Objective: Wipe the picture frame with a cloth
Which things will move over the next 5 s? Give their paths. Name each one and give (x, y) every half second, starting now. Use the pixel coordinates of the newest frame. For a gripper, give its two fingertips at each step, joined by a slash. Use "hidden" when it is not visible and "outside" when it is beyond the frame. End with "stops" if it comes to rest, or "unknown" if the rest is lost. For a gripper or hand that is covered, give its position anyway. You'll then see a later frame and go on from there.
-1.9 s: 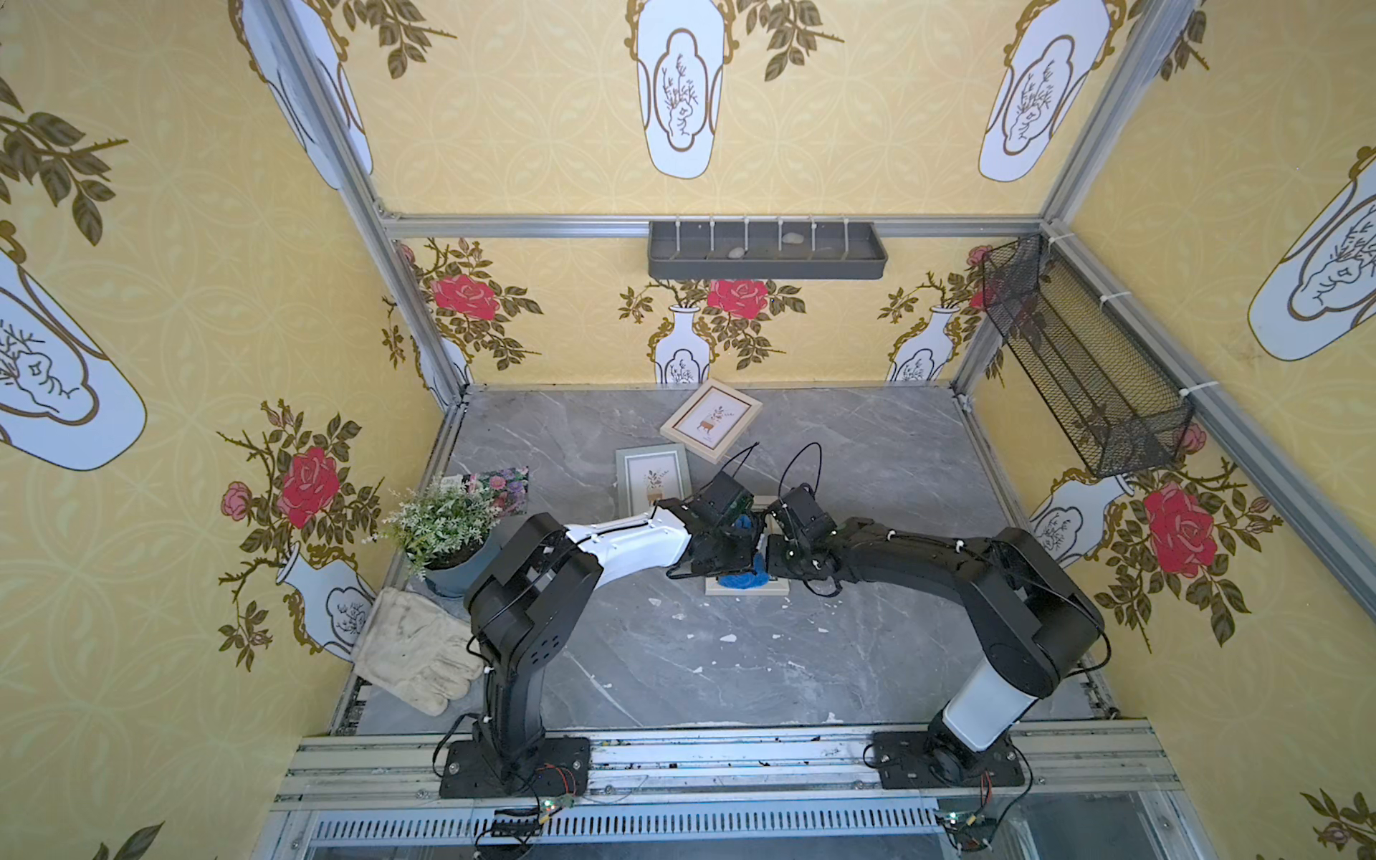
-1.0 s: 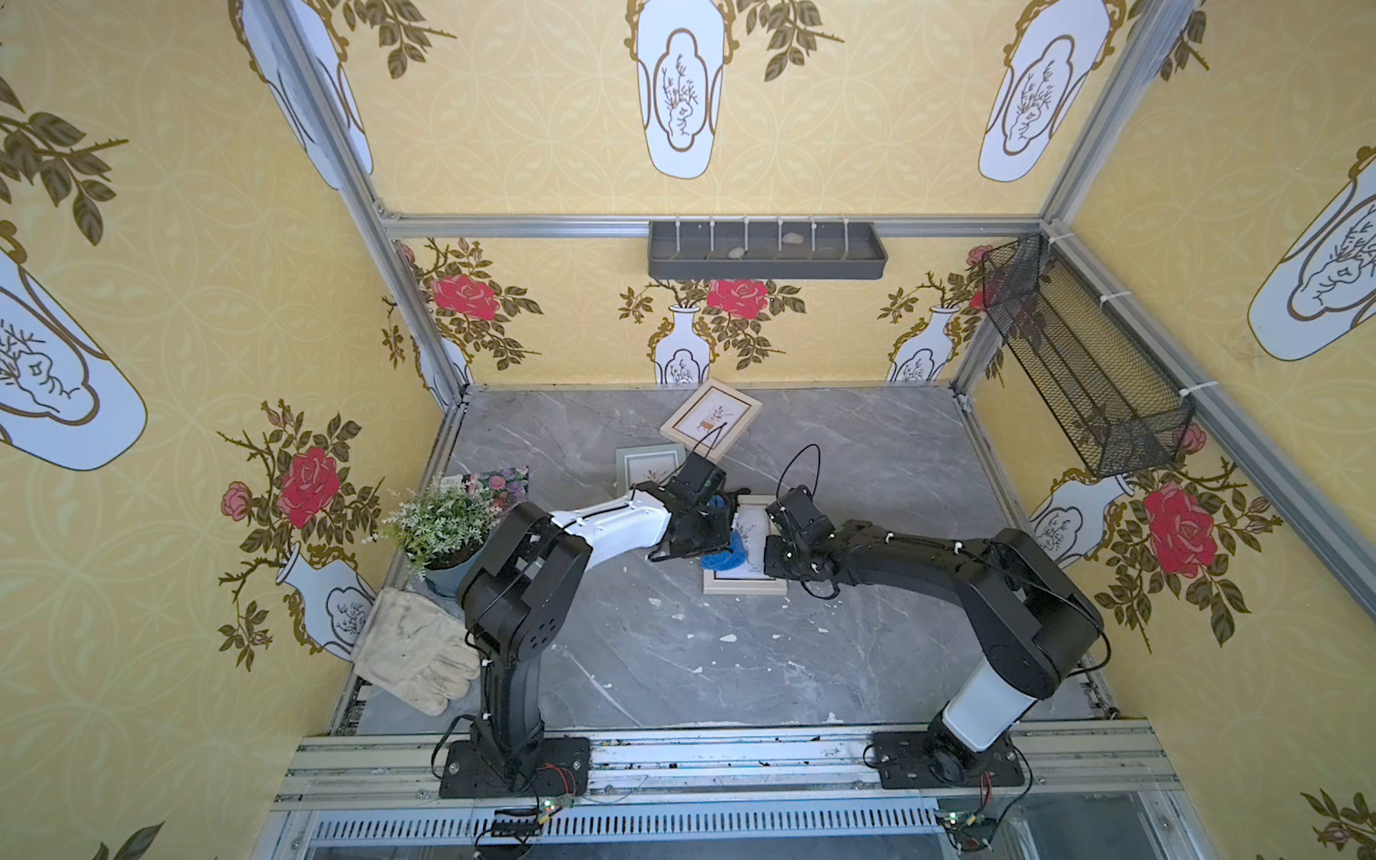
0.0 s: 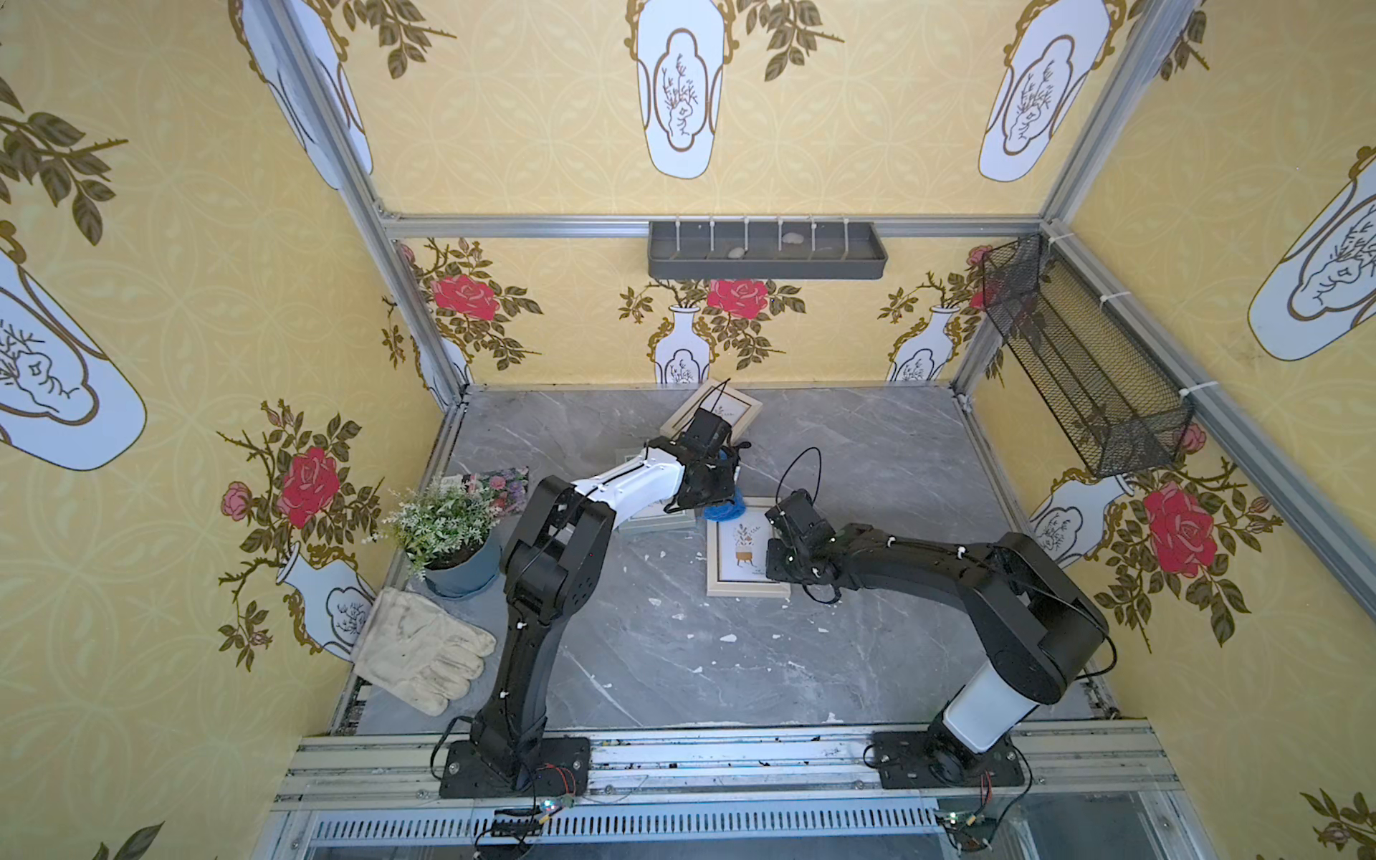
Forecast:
blue cloth: (722, 501) (729, 523) (736, 546) (741, 553) (746, 539) (750, 526) (758, 494) (751, 496) (737, 497) (727, 497) (730, 545)
robot's left gripper: (716, 494)/(723, 492) (723, 539)/(730, 539) (739, 509)/(745, 508) (736, 524)/(742, 523) (757, 525)/(763, 524) (752, 514)/(759, 513) (763, 483)/(769, 482) (744, 491)/(750, 490) (721, 493)/(727, 492) (741, 493)/(747, 492) (725, 554)/(731, 553)

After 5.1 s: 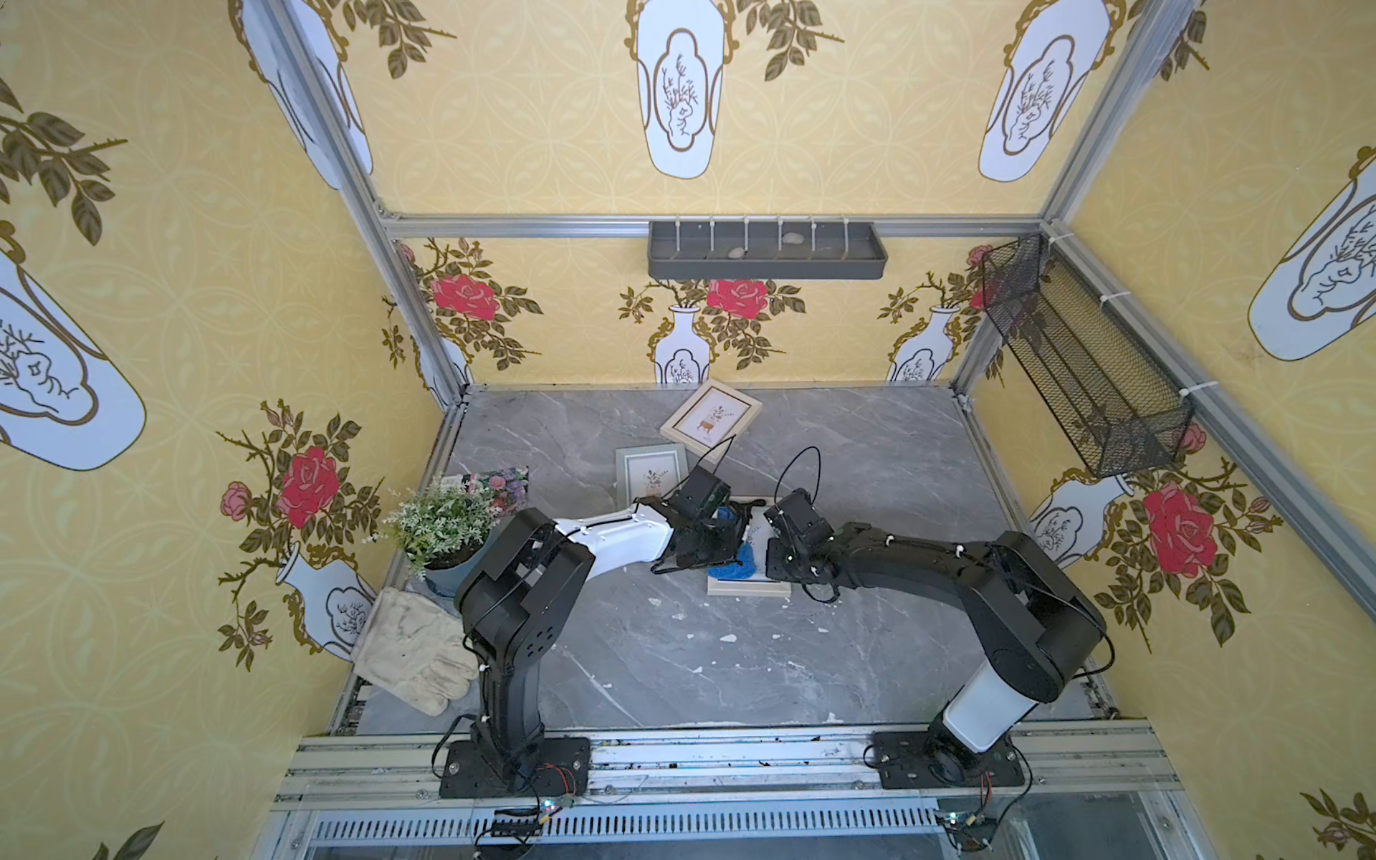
blue cloth: (731, 557) (727, 545) (725, 538) (725, 536) (726, 559) (742, 568) (725, 525) (716, 516) (712, 566) (706, 580) (700, 584)
light wooden picture frame: (748, 546) (746, 545) (746, 546) (747, 547) (748, 548) (748, 548) (748, 548) (748, 546) (763, 526) (775, 521) (787, 519)
robot's left gripper: (724, 555)/(730, 554) (723, 549)/(729, 548) (718, 508)/(724, 507) (721, 565)/(728, 564) (744, 566)/(750, 564) (740, 573)/(746, 571) (725, 514)/(730, 513) (710, 516)/(716, 514) (716, 566)/(723, 565) (707, 585)/(713, 586) (693, 588)/(723, 595)
robot's right gripper: (777, 565)/(785, 566) (775, 563)/(784, 564) (774, 564)/(782, 565) (774, 565)/(782, 566) (777, 566)/(785, 567) (776, 566)/(785, 567) (776, 566)/(785, 567) (776, 564)/(785, 565) (789, 551)/(797, 553) (811, 531)/(820, 534) (808, 536)/(838, 543)

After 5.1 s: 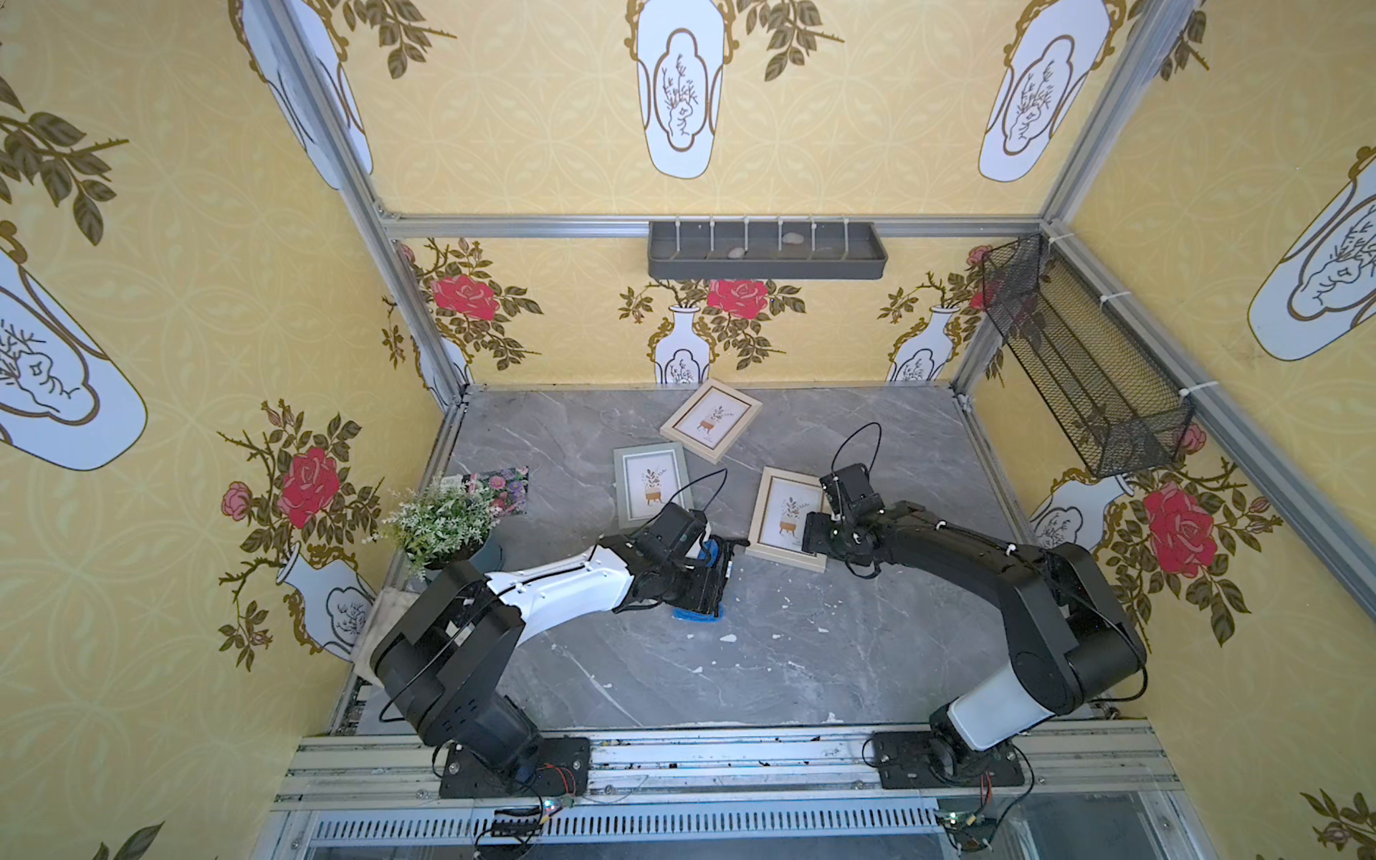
blue cloth: (699, 585) (685, 586) (671, 589) (633, 585) (608, 587) (603, 598) (605, 603) (621, 602) (654, 610) (673, 615) (673, 615)
robot's left gripper: (687, 587)/(722, 596) (668, 590)/(716, 606) (652, 602)/(699, 615) (596, 571)/(649, 569) (597, 608)/(643, 596) (595, 624)/(626, 605) (583, 618)/(615, 596) (556, 589)/(598, 562) (546, 530)/(597, 512) (501, 506)/(558, 497) (508, 523)/(564, 523)
robot's right gripper: (804, 538)/(837, 545) (778, 542)/(818, 545) (706, 562)/(746, 555) (721, 551)/(764, 548) (712, 564)/(755, 560) (635, 575)/(675, 564) (619, 579)/(653, 563) (661, 584)/(694, 568) (742, 546)/(790, 543) (914, 512)/(964, 534) (920, 522)/(970, 539)

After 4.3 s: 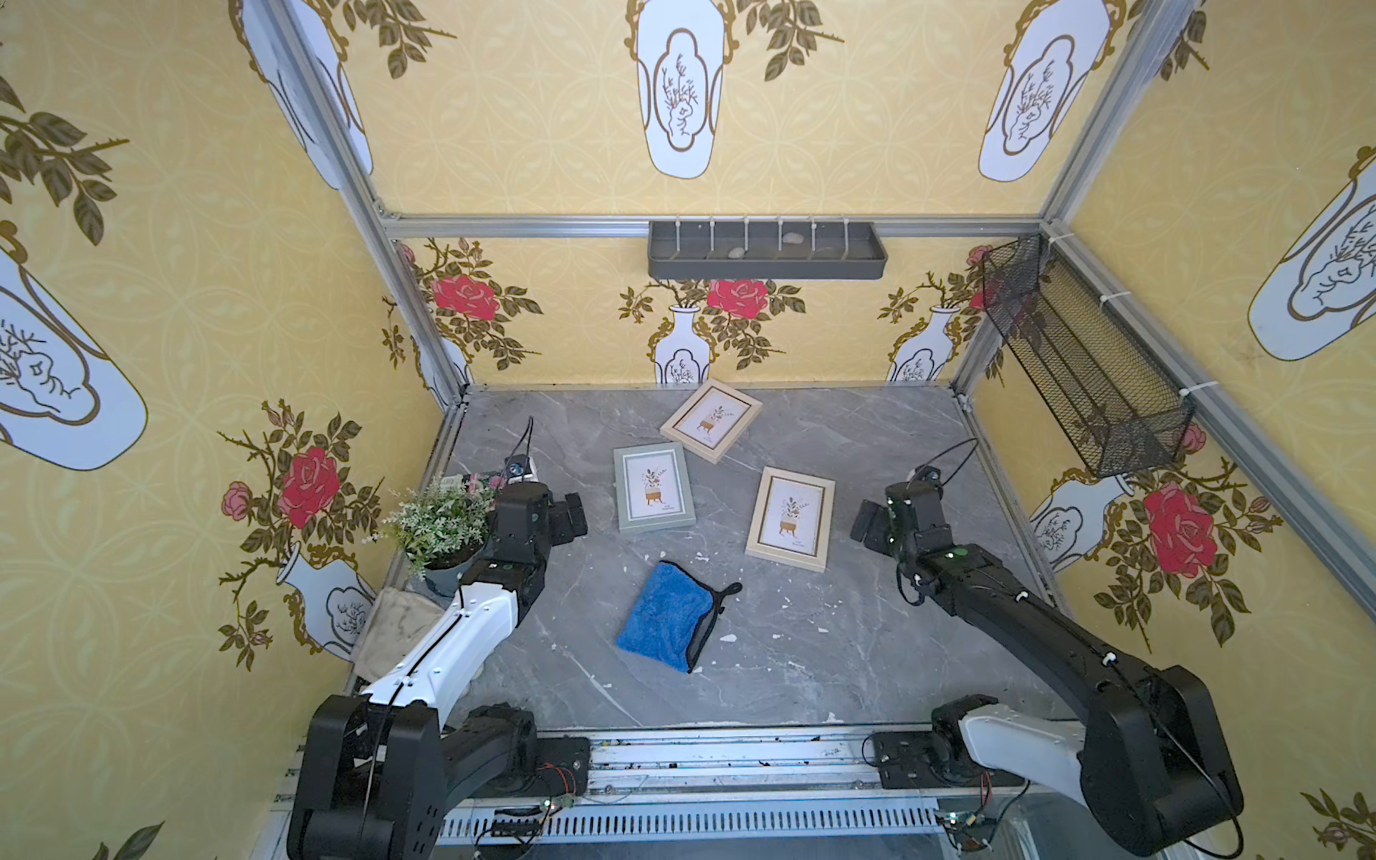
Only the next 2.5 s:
robot's left gripper: (514, 508)/(570, 496) (498, 523)/(555, 520) (511, 524)/(567, 525) stops
robot's right gripper: (863, 512)/(912, 529) (911, 517)/(961, 532) (916, 529)/(965, 545) (914, 518)/(963, 533) stops

